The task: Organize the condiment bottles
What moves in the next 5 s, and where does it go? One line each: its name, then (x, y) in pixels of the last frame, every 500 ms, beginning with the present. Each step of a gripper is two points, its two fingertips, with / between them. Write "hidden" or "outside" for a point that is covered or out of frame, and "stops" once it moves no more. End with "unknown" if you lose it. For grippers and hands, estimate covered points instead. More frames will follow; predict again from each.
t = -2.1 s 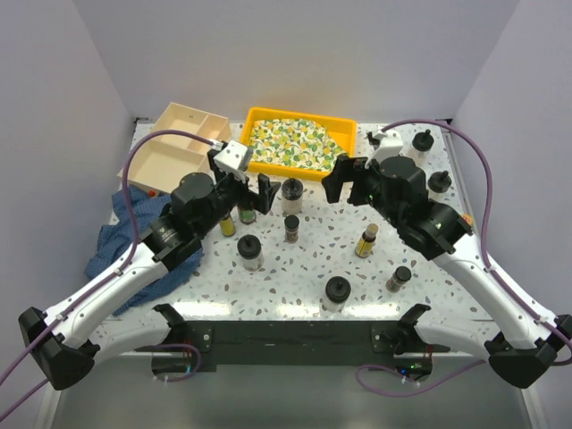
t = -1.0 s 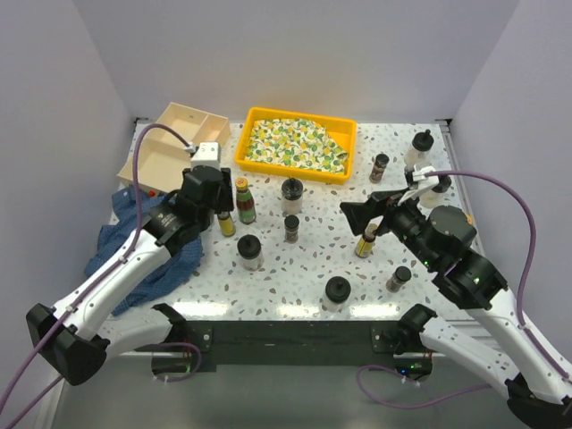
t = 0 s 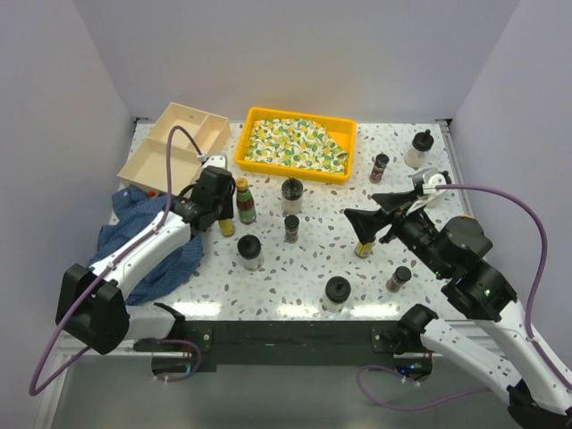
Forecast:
small yellow-label bottle: (225, 220) (215, 216) (177, 167) (165, 146) (167, 131) (171, 120) (175, 117) stops
robot's left gripper: (214, 207)/(227, 207) (209, 206)/(219, 206) (159, 155)/(170, 152) (154, 105)/(164, 101) (161, 103)/(170, 100) (156, 111)/(165, 108) (162, 108)/(170, 105) (164, 106)/(175, 104) (157, 98)/(177, 93) (148, 88)/(177, 79) (227, 155)/(257, 161)
robot's right gripper: (346, 209)/(372, 194) (346, 209)/(372, 194) (344, 210)/(373, 194) (333, 215)/(360, 201) (331, 209)/(359, 197) (329, 210)/(358, 198) (331, 205)/(361, 194) (330, 204)/(361, 194) (331, 204)/(361, 194) (336, 208)/(366, 197) (344, 223)/(373, 212)

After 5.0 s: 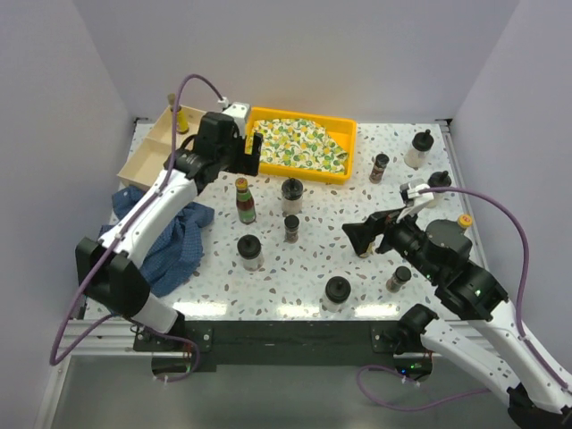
green-label sauce bottle with yellow cap: (245, 201) (245, 201) (245, 201) (240, 203) (222, 184) (181, 133) (157, 124) (161, 119) (164, 117) (168, 116) (168, 121)
robot's left gripper: (226, 156)/(256, 162) (219, 181)/(245, 187) (231, 185)/(250, 189) (238, 184)/(247, 185) (223, 179)/(235, 180) (156, 109)/(168, 106) (142, 113)/(153, 110) (145, 102)/(156, 99) (154, 99)/(164, 96) (157, 103)/(167, 100) (156, 111)/(167, 108)
robot's right gripper: (344, 224)/(373, 213) (345, 228)/(374, 217) (346, 229)/(375, 217) (349, 230)/(378, 218) (349, 231)/(378, 219) (345, 230)/(374, 218) (347, 219)/(376, 207) (347, 218)/(377, 207) (354, 219)/(384, 206) stops

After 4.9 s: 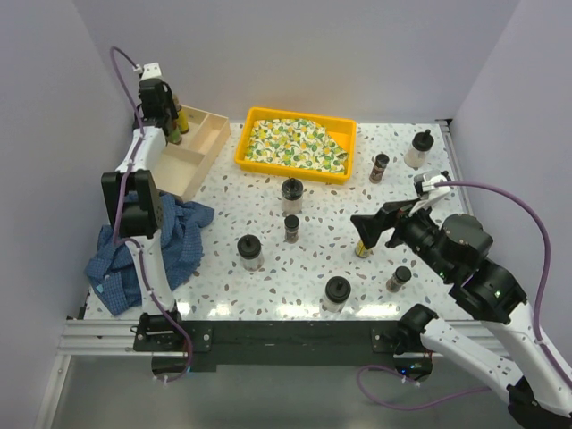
small yellow-label bottle: (366, 240) (366, 240) (366, 240) (366, 240) (366, 240) (368, 242) (370, 243) (371, 244) (361, 246) (333, 255) (303, 265)
robot's left gripper: (158, 110)/(168, 108) (149, 112)/(165, 108) (133, 96)/(161, 87) (169, 113)/(197, 108) (240, 145)/(269, 156) (240, 176)/(267, 189) (242, 177)/(268, 189) (242, 177)/(268, 189) (240, 176)/(267, 189) (230, 173)/(258, 183) (224, 169)/(254, 178)
robot's right gripper: (353, 215)/(384, 203) (352, 215)/(384, 203) (354, 214)/(386, 203) (354, 225)/(386, 215) (354, 227)/(381, 224) (355, 226)/(381, 224) (357, 222)/(384, 221) (368, 229)/(389, 227) (362, 231)/(373, 230) (309, 250)/(319, 245) (288, 256)/(312, 243)

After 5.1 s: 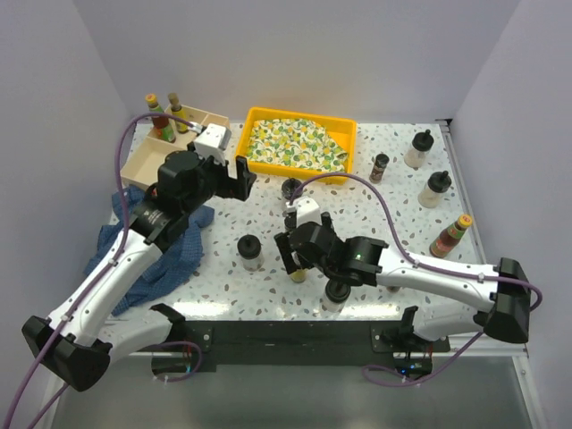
small yellow-label bottle: (299, 266) (299, 266) (299, 266) (299, 266) (298, 258) (298, 229) hidden hidden (186, 105) (188, 113) (189, 119)
robot's left gripper: (226, 166)/(255, 175) (278, 224)/(298, 240) (295, 245)/(311, 258) (295, 248)/(311, 260) (296, 253)/(304, 258) (283, 178)/(293, 182) (192, 107)/(202, 107) (166, 90)/(175, 88) (176, 92)/(185, 91) (182, 105)/(190, 104) (186, 110)/(194, 110)
robot's right gripper: (286, 254)/(315, 239) (319, 231)/(352, 220) (343, 230)/(376, 222) (346, 231)/(379, 223) (347, 232)/(379, 224) (350, 233)/(382, 224) (345, 239)/(376, 228) (340, 238)/(371, 227) (336, 235)/(369, 224) (332, 233)/(366, 222) (332, 231)/(366, 220)

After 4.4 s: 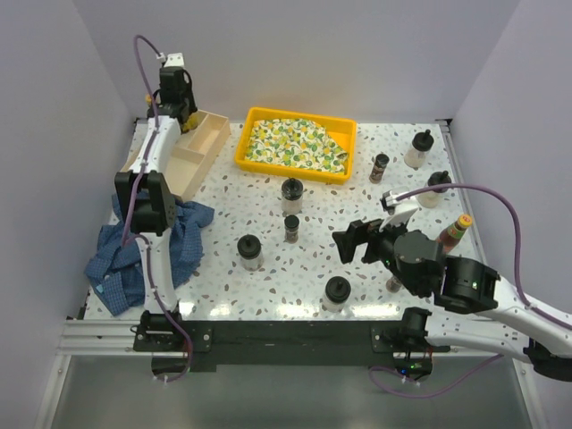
small yellow-label bottle: (188, 112) (188, 118) (189, 124) (190, 128) stops
robot's left gripper: (181, 103)/(189, 102) (186, 111)/(193, 110) (182, 105)/(197, 103) (182, 105)/(198, 103) (178, 121)/(190, 120) (174, 133)/(183, 132) (179, 138)/(189, 138) stops
robot's right gripper: (334, 232)/(367, 222) (332, 231)/(366, 221) (333, 231)/(367, 220) (333, 231)/(367, 220) (336, 229)/(369, 217) (336, 228)/(369, 217) (331, 229)/(364, 217) (326, 227)/(359, 215) (326, 227)/(359, 214) (323, 226)/(357, 212) (316, 221)/(350, 207)

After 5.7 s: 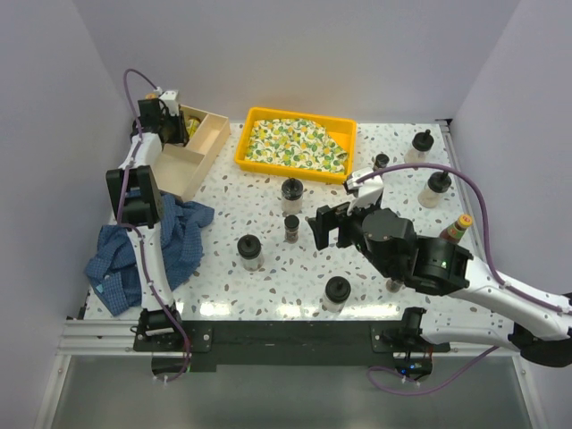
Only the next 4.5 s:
robot's right gripper: (311, 218)/(345, 204) (311, 218)/(345, 204) (312, 216)/(347, 201) (314, 215)/(349, 200) (300, 213)/(334, 197) (290, 211)/(324, 192) (287, 213)/(320, 193) stops

